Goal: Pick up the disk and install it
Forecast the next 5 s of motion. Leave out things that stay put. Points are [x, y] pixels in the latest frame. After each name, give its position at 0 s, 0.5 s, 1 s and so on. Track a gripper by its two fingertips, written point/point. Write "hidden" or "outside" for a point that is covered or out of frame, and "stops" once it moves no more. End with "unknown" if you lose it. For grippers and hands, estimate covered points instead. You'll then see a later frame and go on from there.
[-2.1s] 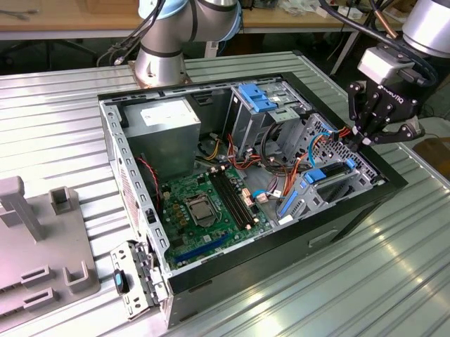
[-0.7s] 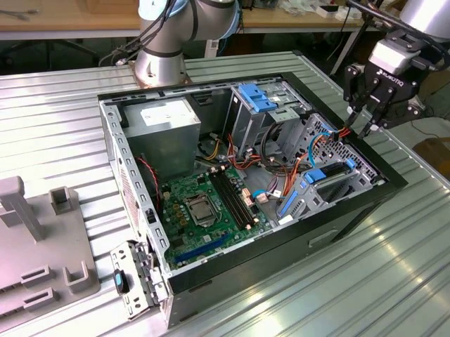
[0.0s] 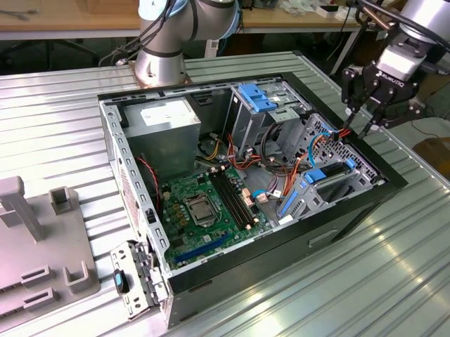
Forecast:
gripper: [350, 125]/[365, 133] [349, 125]/[364, 133] [348, 126]/[363, 132] [347, 127]/[362, 132] [347, 126]/[362, 131] [348, 126]/[362, 129] [348, 126]/[362, 129] [348, 127]/[362, 128] [349, 127]/[362, 128] [344, 122]/[357, 123] [343, 122]/[356, 122]

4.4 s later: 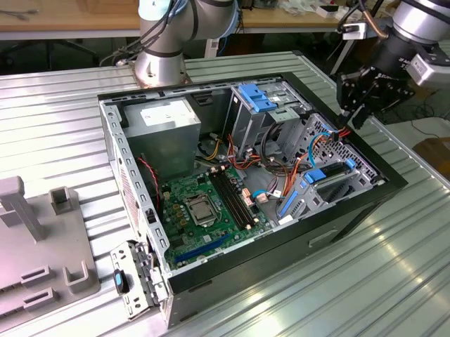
gripper: [344, 122]/[358, 123] [344, 122]/[356, 122] [344, 124]/[356, 123] [348, 125]/[356, 125] [350, 125]/[356, 125] [353, 127]/[358, 126] stops

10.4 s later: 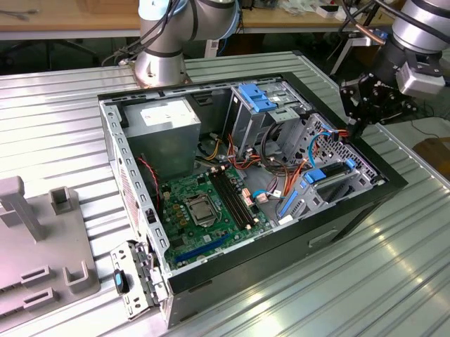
black power cable connector: [352, 133] [350, 135] [349, 136] [348, 137] [347, 138] [346, 138] [346, 139] [346, 139] stops
gripper: [354, 130]/[358, 131] [354, 131]/[358, 132] [350, 133]/[354, 134] [351, 134]/[355, 135] [351, 134]/[355, 136] [350, 133]/[354, 135] [350, 134]/[354, 136] [350, 135]/[354, 137] [348, 136]/[351, 139] stops

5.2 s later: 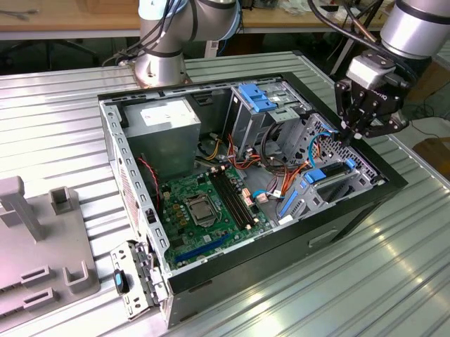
black power cable connector: [343, 142] [340, 144] [339, 146] [340, 148] [341, 151] [341, 153] [339, 155] [338, 157] stops
gripper: [347, 139]/[350, 142] [343, 141]/[346, 144] [343, 143]/[346, 145] [346, 146]/[349, 149] [347, 149]/[350, 151] [348, 151]/[351, 154] [347, 151]/[350, 153] [345, 154]/[347, 157] [343, 156]/[345, 159] stops

